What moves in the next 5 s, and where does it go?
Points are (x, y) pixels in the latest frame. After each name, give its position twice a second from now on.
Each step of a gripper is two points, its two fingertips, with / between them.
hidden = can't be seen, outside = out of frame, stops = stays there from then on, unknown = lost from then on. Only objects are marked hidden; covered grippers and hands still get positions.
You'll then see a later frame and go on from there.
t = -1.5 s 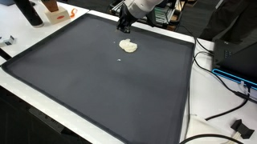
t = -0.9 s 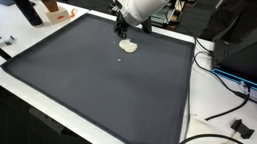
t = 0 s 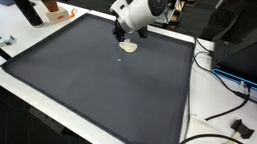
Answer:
thin wooden stick: (115, 34) (115, 35) (116, 35) (116, 36) (116, 37) (116, 37) (118, 37) (119, 36) (120, 35) (128, 37) (144, 41)
gripper: (114, 32)/(114, 34) (115, 33)/(115, 35) (115, 34)/(115, 36) (116, 35)/(116, 37) (116, 35)/(117, 37) (117, 35)/(118, 37) (118, 35)/(120, 37) (120, 34)/(122, 35) (120, 31)/(122, 32) (126, 34)/(128, 35) (142, 38)/(144, 38)

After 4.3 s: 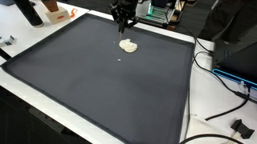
thin wooden stick: (120, 35) (137, 39) (144, 42) (142, 44) (139, 46) (139, 47) (138, 48) (139, 48) (140, 47) (140, 45) (141, 41)
gripper: (120, 32)/(122, 33) (136, 37)/(138, 37) (143, 40)/(145, 39) (139, 42)/(141, 41) (136, 44)/(138, 43) (134, 45)/(136, 45) (135, 45)/(137, 45) (136, 45)/(137, 45) (136, 45)/(137, 44) (136, 43)/(137, 42) (137, 38)/(139, 38)

